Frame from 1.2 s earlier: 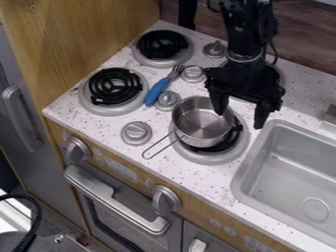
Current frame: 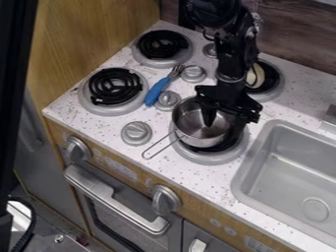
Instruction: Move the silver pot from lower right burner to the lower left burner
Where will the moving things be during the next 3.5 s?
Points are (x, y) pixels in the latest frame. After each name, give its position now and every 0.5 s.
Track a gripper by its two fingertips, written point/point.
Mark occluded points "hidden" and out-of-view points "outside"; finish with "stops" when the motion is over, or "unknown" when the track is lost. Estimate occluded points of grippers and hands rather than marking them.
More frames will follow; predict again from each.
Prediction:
silver pot: (202, 122) (196, 120) (197, 107) (174, 82) (142, 77) (119, 76) (117, 82) (116, 86)
black robot gripper: (208, 126)/(232, 139) (213, 130)/(225, 138) (219, 116)/(225, 120) (196, 85)/(201, 88) (163, 77)/(168, 80) (139, 76)/(146, 78) (140, 80)/(156, 81) (141, 84)/(164, 84)

